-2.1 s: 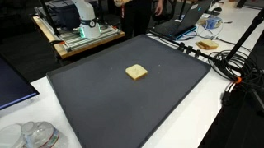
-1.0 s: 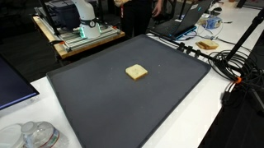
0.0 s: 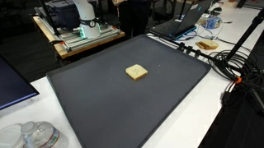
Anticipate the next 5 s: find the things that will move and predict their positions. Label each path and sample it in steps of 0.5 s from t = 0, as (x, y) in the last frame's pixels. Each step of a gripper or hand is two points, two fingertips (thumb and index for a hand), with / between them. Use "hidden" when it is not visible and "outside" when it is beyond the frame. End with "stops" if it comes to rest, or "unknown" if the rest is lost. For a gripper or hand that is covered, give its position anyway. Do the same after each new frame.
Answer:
human hand on the left: (120, 1)/(115, 4) (120, 1)/(116, 4) (121, 1)/(116, 4) (122, 1)/(117, 5) (125, 1)/(120, 5) (129, 1)/(124, 5) (128, 2)/(123, 6) (121, 2)/(117, 5) stops
human hand on the right: outside outside outside outside (157, 12)/(158, 15) (160, 9)/(161, 12) (159, 7)/(160, 10) (145, 5)/(147, 7) (152, 6)/(151, 10) (145, 6)/(146, 9) (130, 1)/(130, 4)
gripper: outside outside outside outside outside outside (151, 5)/(153, 4) (153, 5)/(154, 4) (161, 17)/(163, 16) (156, 35)/(159, 35) (155, 46)/(157, 46)

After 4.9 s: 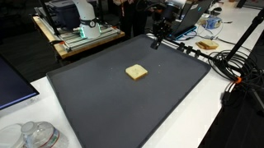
human hand on the left: (123, 1)/(118, 4) (122, 1)/(118, 4) (123, 1)/(119, 5) (120, 3)/(118, 9) (119, 3)/(117, 11) (119, 3)/(116, 8) (119, 2)/(116, 7) outside outside outside outside
human hand on the right: (129, 1)/(130, 3) (133, 3)/(130, 8) (134, 5)/(130, 10) outside outside outside outside (151, 5)/(151, 10) (149, 7)/(148, 10) stops
gripper: (155, 44)/(158, 45) (152, 56)/(154, 56) (153, 61)/(155, 61) (152, 66)/(155, 66) (143, 73)/(146, 72) (140, 75)/(144, 73) (140, 75)/(143, 73) (132, 80)/(135, 78) (130, 73)/(133, 71) (127, 65)/(130, 63) (126, 62)/(129, 60)

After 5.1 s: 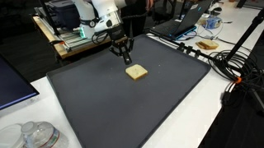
gripper: (126, 61)/(129, 59) (127, 59)/(130, 58) (128, 59)/(131, 58) (140, 53)/(142, 52) (143, 46)/(146, 46) (141, 48)/(144, 48) (140, 54)/(143, 54) (137, 57)/(140, 56) (137, 57)/(140, 56) (138, 61)/(141, 61) (137, 67)/(140, 66)

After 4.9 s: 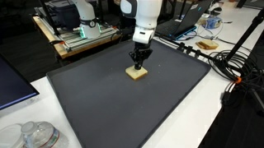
gripper: (137, 66)/(140, 65) (138, 69)/(141, 68) (139, 71)/(142, 70) (139, 71)/(142, 70) (139, 72)/(141, 71) (139, 72)/(142, 71) (141, 72)/(144, 71) stops

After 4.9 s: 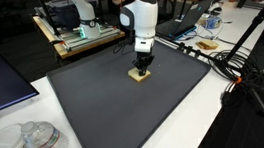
slice of white bread: (139, 74) (139, 74) (139, 74) (139, 74) (139, 74) (139, 74) (138, 74) (140, 71) (141, 70) (143, 71) (145, 71)
gripper: (141, 73)/(144, 72) (142, 72)/(145, 71) (142, 73)/(145, 72) (142, 73)/(144, 72) (142, 73)/(144, 72) (142, 73)/(144, 72) (141, 73)/(143, 72) (140, 68)/(143, 67) (141, 62)/(143, 60) (140, 60)/(143, 59) (147, 57)/(150, 56)

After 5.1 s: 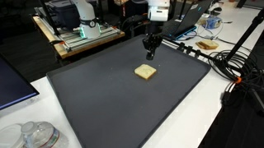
gripper: (149, 56)/(152, 55) (155, 56)/(157, 56) (156, 58)/(158, 58) (156, 58)/(158, 58) (155, 55)/(158, 56) (159, 53)/(161, 55) (161, 56)/(163, 58) (162, 59)/(163, 61) (161, 62)/(162, 62) (159, 64)/(161, 64) (155, 69)/(158, 67)

